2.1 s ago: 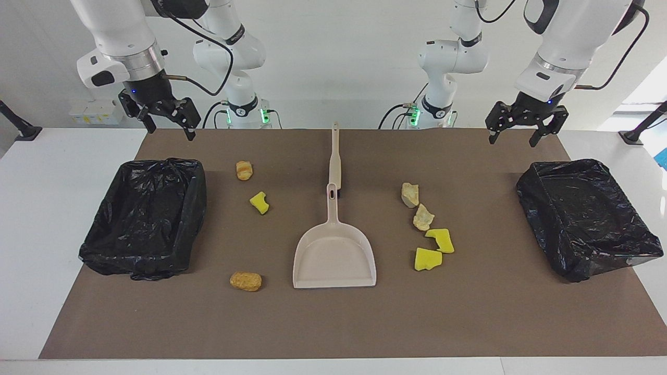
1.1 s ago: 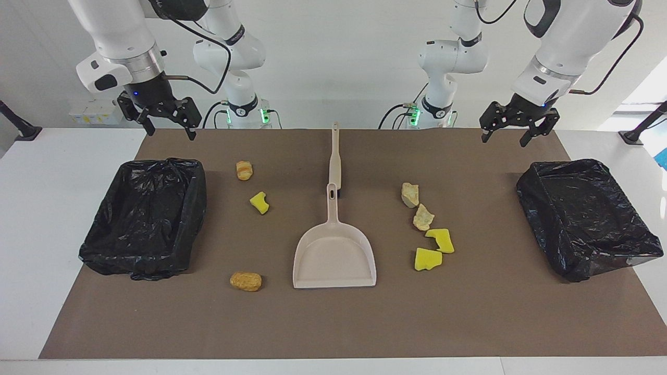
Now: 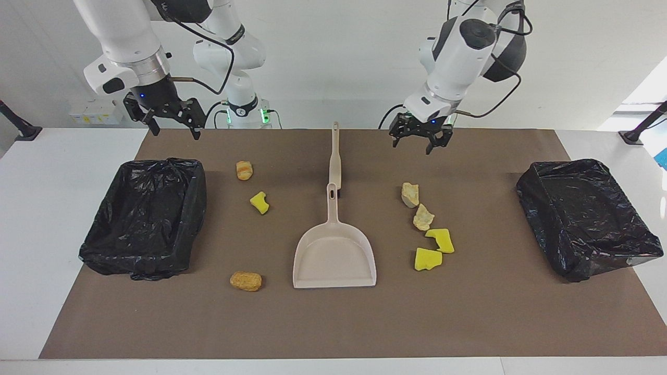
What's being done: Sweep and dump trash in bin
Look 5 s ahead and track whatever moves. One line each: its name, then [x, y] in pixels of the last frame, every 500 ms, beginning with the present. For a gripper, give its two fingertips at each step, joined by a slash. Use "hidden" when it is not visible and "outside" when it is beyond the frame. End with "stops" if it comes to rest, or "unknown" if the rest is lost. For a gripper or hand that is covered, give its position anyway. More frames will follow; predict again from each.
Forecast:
beige dustpan: [333, 248] [333, 248] [333, 248] [333, 248] [333, 248] [333, 248] [333, 248] [336, 248] [335, 243] [331, 224] [330, 209]
beige hand brush: [335, 160] [335, 160] [335, 160] [335, 160] [335, 160] [364, 152] [396, 160] [424, 189] [439, 204] [457, 235] [453, 252]
robot's left gripper: [371, 145]/[400, 151] [341, 147]/[368, 151] [328, 146]/[353, 149] [329, 146]/[349, 149] [339, 146]/[346, 146] [361, 128]/[367, 128] [389, 141]/[396, 139] [418, 170]/[425, 169] [449, 192]/[457, 192] [475, 224]/[484, 226] [465, 231]/[473, 234]
robot's right gripper: [162, 131]/[199, 135] [181, 134]/[218, 135] [225, 164]/[262, 163] [269, 201]/[304, 201] [308, 209]/[340, 208] [315, 209]/[344, 207] [320, 206]/[342, 205] [327, 207]/[336, 207] [309, 195]/[318, 190] [297, 198]/[302, 190] [290, 200]/[291, 192]

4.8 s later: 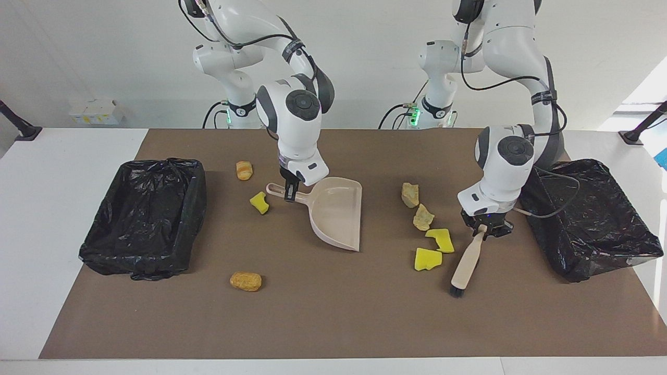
beige hand brush: [469, 260] [430, 241] [392, 218] [374, 198] [411, 185] [430, 174] [424, 167] [404, 168] [377, 173] [363, 174] [364, 178]
yellow sponge chunk: [427, 258] [404, 249] [362, 229] [342, 220] [344, 220] [345, 214] [343, 209] [342, 208] [335, 209] stops
notched yellow sponge piece: [441, 240] [416, 224] [388, 203] [370, 188] [375, 195] [377, 199] [376, 199] [373, 199] [353, 207] [354, 209] [357, 211]
pale bread piece: [410, 194] [410, 194] hidden [404, 180] [404, 180] [404, 180] [404, 180] [395, 181] [369, 191] [352, 193] [338, 197]
bread piece with brown crust: [423, 217] [415, 211] [396, 190] [384, 184] [384, 184] [384, 184] [384, 184] [378, 184] [353, 191] [336, 192] [324, 194]
robot's left gripper: [477, 235]/[485, 238] [444, 218]/[451, 222] [404, 198]/[411, 202] [380, 176]/[387, 178] [416, 161]/[424, 162] [421, 153]/[429, 151] [413, 141]/[420, 138] [388, 154]/[393, 150] [349, 158]/[355, 157] [337, 157]/[344, 155] [361, 165]/[367, 163]

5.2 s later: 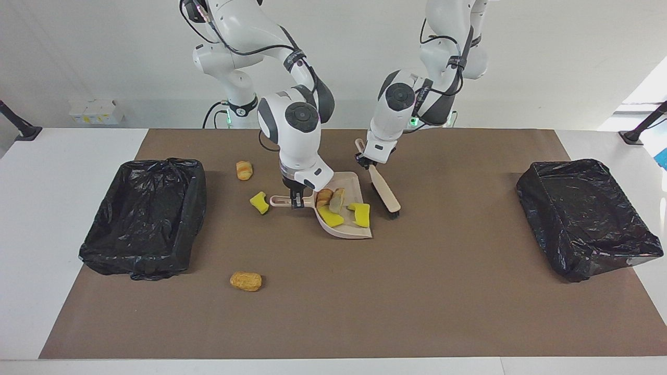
beige dustpan: [332, 205] [310, 206] [233, 193] [159, 192] [127, 193] [125, 195] [126, 195] [130, 192] [133, 190] stops
beige hand brush: [381, 184] [401, 188] [377, 176] [363, 169] [361, 169] stops
yellow sponge chunk: [330, 216] [307, 219] [230, 208] [151, 204] [123, 204] [129, 209] [143, 215] [148, 214] [153, 210] [158, 207] [160, 208]
notched yellow sponge piece: [360, 214] [339, 217] [260, 204] [178, 206] [155, 211] [173, 220] stops
pale bread piece: [337, 200] [314, 201] [240, 188] [161, 186] [147, 193] [178, 207] stops
bread piece with brown crust: [324, 197] [303, 198] [231, 186] [160, 182] [131, 185] [132, 190] [157, 195] [167, 198] [172, 195] [177, 193] [178, 193]
robot's left gripper: [366, 168]/[372, 166] [387, 171]/[393, 169] [367, 157]/[374, 156] [353, 152]/[359, 151] [349, 153]/[361, 151] [364, 179]/[386, 173] [401, 201]/[428, 196] [456, 185]/[487, 186] [487, 159]/[520, 161] [507, 154]/[541, 156] [512, 152]/[548, 153]
robot's right gripper: [295, 208]/[294, 199] [274, 210]/[274, 201] [191, 196]/[192, 187] [103, 186]/[108, 177] [62, 179]/[67, 170] [68, 183]/[72, 174] [72, 179]/[77, 170] [76, 174]/[81, 165] [83, 167]/[87, 157] [90, 168]/[92, 157] [88, 158]/[91, 147]

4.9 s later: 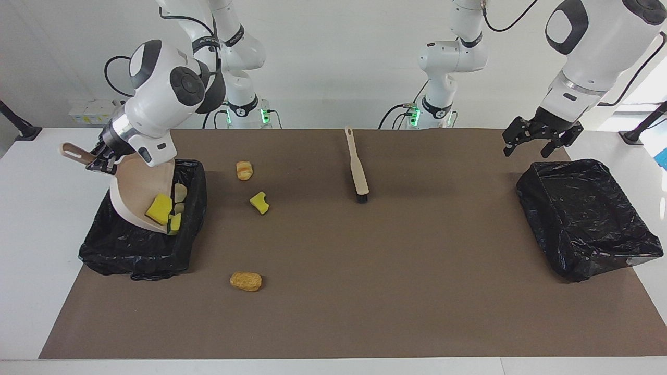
beige dustpan: [133, 186] [130, 181] [133, 167] [131, 163] [129, 163] [124, 163] [123, 164] [141, 175] [184, 197] [228, 218] [263, 256]
robot's right gripper: [88, 159]/[90, 148] [94, 149]/[97, 138] [92, 137]/[96, 126] [82, 136]/[87, 126] [74, 134]/[79, 124] [73, 135]/[78, 125] [65, 133]/[71, 122] [84, 140]/[91, 130] [138, 156]/[148, 150] [203, 172]/[214, 168] [246, 205]/[258, 204]

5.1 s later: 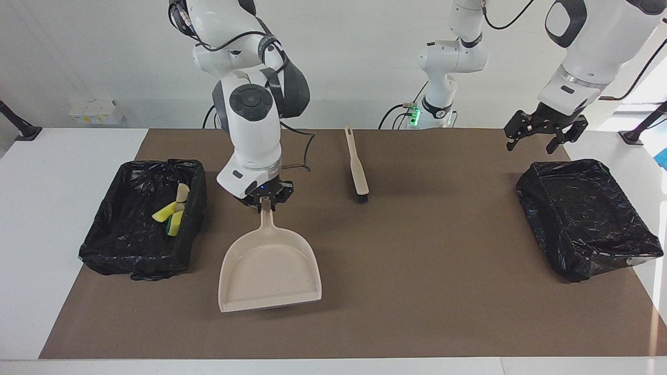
beige dustpan: [269, 264] [290, 265] [347, 261] [372, 258] stops
robot's left gripper: [511, 148]/[548, 150] [511, 148]/[548, 150] [511, 148]/[548, 150] [510, 148]/[547, 150] [506, 150]/[544, 153] [493, 166]/[531, 170] [461, 190]/[498, 195] [389, 210]/[422, 217] [364, 208]/[393, 215] [365, 209]/[386, 215] [367, 210]/[385, 214]
robot's right gripper: [259, 209]/[270, 208] [328, 210]/[339, 209] [359, 209]/[370, 208] [367, 210]/[377, 210] [369, 214]/[380, 213] [357, 217]/[381, 219] [293, 207]/[324, 214] [219, 157]/[254, 165] [186, 139]/[220, 148] [185, 134]/[218, 141] [180, 131]/[213, 139]

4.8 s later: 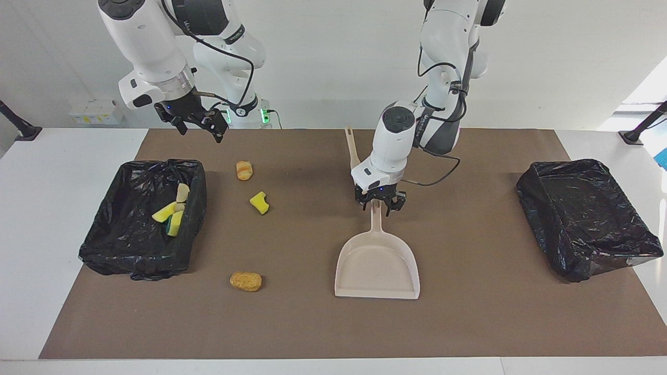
beige dustpan: [376, 258] [365, 258] [365, 258] [376, 257] [403, 254] [420, 252] [446, 232] [439, 231] [434, 231] [432, 228] [439, 225]
beige hand brush: [356, 169] [356, 169] [356, 169] [356, 169] [356, 169] [356, 169] [356, 169] [356, 169] [356, 169] [355, 170] [292, 158]
robot's left gripper: [366, 209]/[386, 214] [371, 211]/[381, 213] [373, 209]/[383, 212] [393, 203]/[403, 206] [412, 199]/[423, 202] [448, 198]/[458, 204] [490, 202]/[497, 210] [473, 206]/[481, 216] [466, 207]/[472, 215] [472, 207]/[477, 214] [476, 205]/[480, 214]
robot's right gripper: [185, 131]/[217, 139] [179, 132]/[213, 138] [179, 137]/[214, 142] [222, 135]/[256, 136] [298, 138]/[328, 136] [335, 144]/[362, 141] [340, 145]/[364, 143] [342, 141]/[361, 139] [348, 141]/[355, 140] [336, 140]/[343, 140] [289, 124]/[296, 127]

